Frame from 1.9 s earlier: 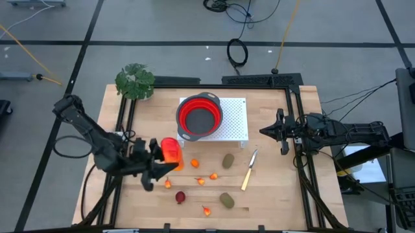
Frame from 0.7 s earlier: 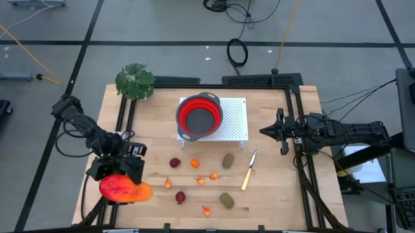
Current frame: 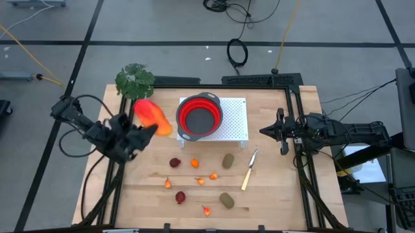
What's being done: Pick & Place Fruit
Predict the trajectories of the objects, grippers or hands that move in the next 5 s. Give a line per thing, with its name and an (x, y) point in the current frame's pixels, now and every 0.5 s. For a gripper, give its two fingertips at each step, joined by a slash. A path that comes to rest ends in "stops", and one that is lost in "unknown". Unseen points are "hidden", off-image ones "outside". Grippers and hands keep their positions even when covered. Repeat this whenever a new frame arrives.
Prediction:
red-orange mango: (152, 117) (158, 111) (171, 122) (183, 124) (193, 116) (189, 102) (192, 104) (192, 106) (194, 109) (197, 113) (199, 118)
robot's left gripper: (164, 115)/(157, 122) (168, 112)/(160, 111) (180, 125)/(177, 126) (189, 124)/(191, 129) (197, 116)/(200, 121) (192, 103)/(197, 108) (194, 107)/(200, 112) (190, 112)/(196, 118) (192, 113)/(197, 119) stops

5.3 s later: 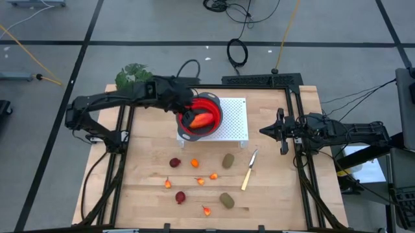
robot's left gripper: (195, 105)/(199, 113) (195, 119)/(195, 120) (197, 137)/(197, 137) (200, 155)/(200, 155) (191, 155)/(191, 156) (174, 151)/(174, 151) (167, 147)/(167, 148) (164, 147)/(164, 147) stops
robot's right gripper: (259, 131)/(259, 131) (259, 131)/(259, 131) (259, 133)/(259, 133) (258, 140)/(258, 140) (250, 154)/(250, 154) (238, 162)/(238, 162) (230, 168)/(230, 168) (229, 173)/(229, 173) (229, 169)/(229, 169) (230, 172)/(228, 170) (230, 172)/(227, 167)

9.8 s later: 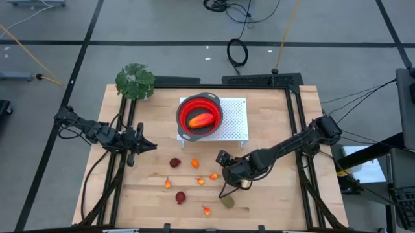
brown kiwi: (228, 161) (228, 159) (228, 158) (229, 157) (229, 157) (230, 157) (229, 157) (226, 162) (219, 168) (208, 168) (198, 170)
robot's right gripper: (230, 167)/(222, 162) (229, 163)/(221, 159) (230, 165)/(221, 161) (230, 165)/(221, 161) (232, 163)/(224, 159) (231, 163)/(224, 159) (230, 163)/(225, 160) (225, 170)/(221, 167) (217, 173)/(215, 167) (204, 171)/(204, 163) (196, 168)/(195, 162)

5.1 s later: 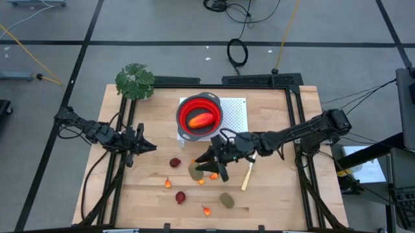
brown kiwi: (196, 171) (195, 168) (192, 160) (191, 150) (195, 120) (198, 111) (200, 107) (202, 104) (203, 107) stops
robot's right gripper: (196, 168)/(195, 163) (193, 157)/(193, 156) (191, 149)/(192, 149) (192, 146)/(191, 140) (195, 123)/(197, 115) (203, 108)/(206, 101) (203, 106)/(206, 100) (200, 106)/(203, 100) (200, 108)/(203, 102) stops

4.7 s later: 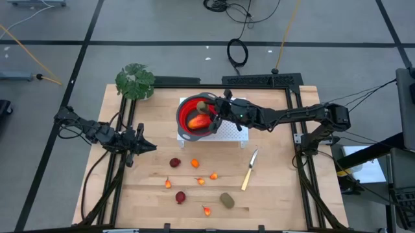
robot's right gripper: (200, 108)/(203, 102) (200, 110)/(203, 104) (200, 112)/(204, 103) (199, 120)/(202, 111) (205, 147)/(205, 147) (209, 163)/(209, 163) (210, 166)/(210, 166) (220, 190)/(220, 190) (229, 202)/(229, 202) (233, 204)/(233, 203) (232, 207)/(232, 198)

